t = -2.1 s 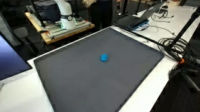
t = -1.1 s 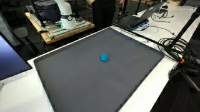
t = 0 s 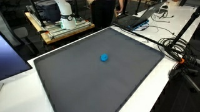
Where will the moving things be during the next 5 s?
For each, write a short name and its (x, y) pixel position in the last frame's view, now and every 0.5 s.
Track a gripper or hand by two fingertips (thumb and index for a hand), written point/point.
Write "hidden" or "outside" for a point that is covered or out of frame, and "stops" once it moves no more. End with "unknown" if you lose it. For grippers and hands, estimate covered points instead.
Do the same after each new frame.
human hand on the right: (118, 12)/(120, 12) (117, 9)/(119, 9) (116, 5)/(118, 6) (115, 2)/(117, 4) (115, 2)/(116, 4) (114, 3)/(116, 4) (114, 3)/(116, 4) (115, 4)/(116, 6) (115, 5)/(116, 7) (116, 6)/(117, 8) (117, 7)/(118, 9)

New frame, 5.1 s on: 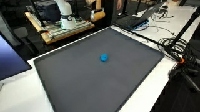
wooden roller with handle: (98, 11) (105, 15) (111, 25) (115, 33) (116, 34) (120, 36) (124, 35) (125, 35) (115, 36) (107, 37) (101, 39)
human hand on the right: (117, 7)/(118, 10) (111, 5)/(111, 8) outside outside (117, 5)/(117, 7) (117, 5)/(117, 8) (117, 6)/(117, 8) (116, 6)/(117, 8) outside (116, 6)/(116, 8) (116, 6)/(116, 8)
gripper: outside outside (110, 9)/(114, 8) (117, 19)/(120, 18) (123, 19)/(125, 21) (127, 23)/(128, 24) (131, 20)/(133, 20) (124, 21)/(129, 19) (108, 24)/(115, 21) (96, 26)/(102, 22) (89, 29)/(94, 25)

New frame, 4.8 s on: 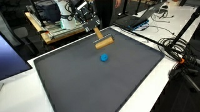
wooden roller with handle: (102, 39) (100, 40) (100, 41) (100, 41) (102, 32) (104, 25) (105, 38) (105, 44) (105, 49) (105, 50) (106, 51)
gripper: (91, 28)/(97, 24) (88, 30)/(93, 26) (89, 30)/(95, 27) (92, 32)/(98, 29) (87, 9)/(94, 9) (101, 9)/(107, 8) (103, 25)/(108, 24) (104, 33)/(110, 32) (104, 39)/(109, 37) (103, 40)/(109, 39) (103, 41)/(109, 39)

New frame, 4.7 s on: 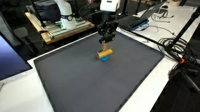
wooden roller with handle: (105, 51) (106, 51) (107, 52) (108, 53) (110, 54) (112, 55) (111, 54) (109, 52) (107, 51) (105, 50) (103, 50)
gripper: (103, 40)/(109, 39) (104, 41)/(109, 39) (105, 42)/(110, 40) (107, 45)/(113, 43) (109, 48)/(114, 46) (110, 46)/(115, 44) (107, 40)/(113, 38) (105, 42)/(111, 40) (105, 42)/(110, 40) (104, 41)/(109, 39) (102, 42)/(107, 40)

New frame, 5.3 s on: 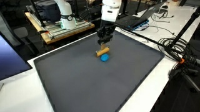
wooden roller with handle: (103, 49) (104, 44) (105, 38) (105, 37) (106, 38) (106, 39) (105, 44) (105, 48) (105, 51) (106, 52) (107, 52)
gripper: (102, 41)/(107, 39) (102, 35)/(107, 33) (103, 26)/(109, 25) (103, 18)/(107, 16) (104, 15)/(106, 13) (107, 24)/(107, 21) (107, 29)/(106, 26) (108, 38)/(105, 35) (108, 43)/(104, 39) (109, 43)/(105, 40) (110, 43)/(106, 40)

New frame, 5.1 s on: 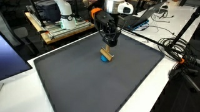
wooden roller with handle: (107, 52) (107, 52) (106, 53) (104, 54) (100, 56) (99, 57) (103, 54) (103, 54) (103, 55) (104, 54) (107, 53)
gripper: (111, 43)/(107, 40) (110, 44)/(106, 41) (109, 45)/(105, 41) (108, 45)/(104, 42) (102, 49)/(98, 45) (103, 48)/(100, 45) (107, 43)/(103, 40) (108, 45)/(104, 41) (108, 45)/(104, 42) (110, 45)/(106, 41) (112, 44)/(108, 40)

